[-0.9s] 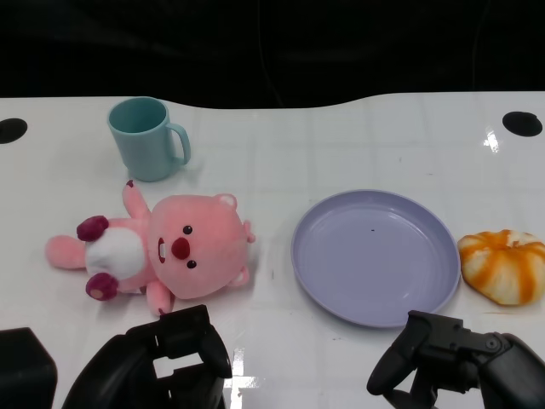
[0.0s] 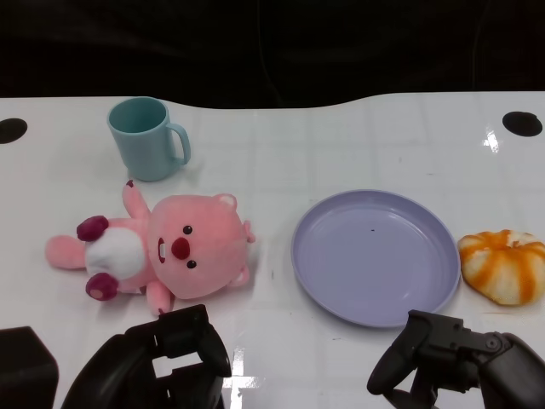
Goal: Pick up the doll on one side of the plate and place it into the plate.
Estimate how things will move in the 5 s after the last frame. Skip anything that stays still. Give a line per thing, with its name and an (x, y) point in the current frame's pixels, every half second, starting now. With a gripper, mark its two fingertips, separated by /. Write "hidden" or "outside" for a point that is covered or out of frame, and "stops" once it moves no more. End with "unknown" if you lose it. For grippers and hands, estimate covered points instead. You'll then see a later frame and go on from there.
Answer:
pink plush doll: (160, 247) (160, 247) (160, 247) (160, 247) (160, 247) (160, 246) (159, 242) (158, 240) (162, 252) (185, 247) (272, 210)
left gripper: (221, 407)/(229, 375) (208, 364)/(212, 306) (196, 319)/(194, 237) (173, 288)/(174, 186) (143, 281)/(153, 177) (141, 278)/(146, 191) (144, 270)/(151, 209) (143, 269)/(152, 216) (157, 282)/(152, 225) (184, 277)/(176, 210) (262, 240)/(267, 172)
right gripper: (384, 393)/(370, 390) (380, 391)/(366, 389) (376, 390)/(362, 388) (374, 389)/(359, 387) (373, 389)/(358, 387) (369, 390)/(355, 388) (367, 395)/(353, 393) (369, 399)/(355, 396) (373, 395)/(359, 392) (375, 394)/(360, 391) (365, 397)/(351, 395)

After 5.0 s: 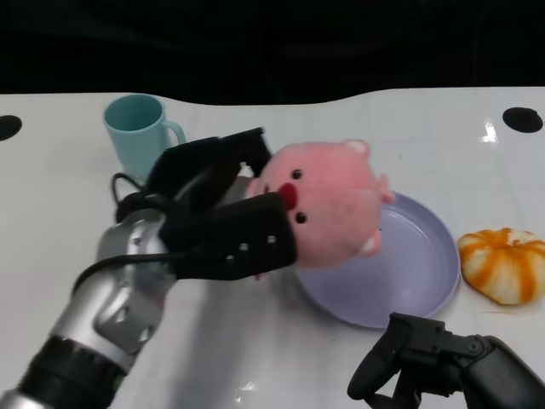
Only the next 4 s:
pink plush doll: (272, 210) (346, 218) (353, 227) (359, 235) (366, 244) stops
left gripper: (262, 240)/(267, 172) (325, 242)/(328, 184) (328, 245)/(333, 174) (332, 249)/(338, 164) (335, 252)/(342, 154) (283, 261)/(306, 207) (227, 272)/(267, 263) (198, 341)/(218, 342) (204, 369)/(213, 364)
right gripper: (365, 397)/(351, 395) (353, 403)/(338, 401) (357, 401)/(343, 399) (361, 399)/(347, 397) (365, 397)/(352, 395) (365, 397)/(351, 395) (365, 397)/(351, 395) (369, 395)/(354, 393) (380, 395)/(365, 393)

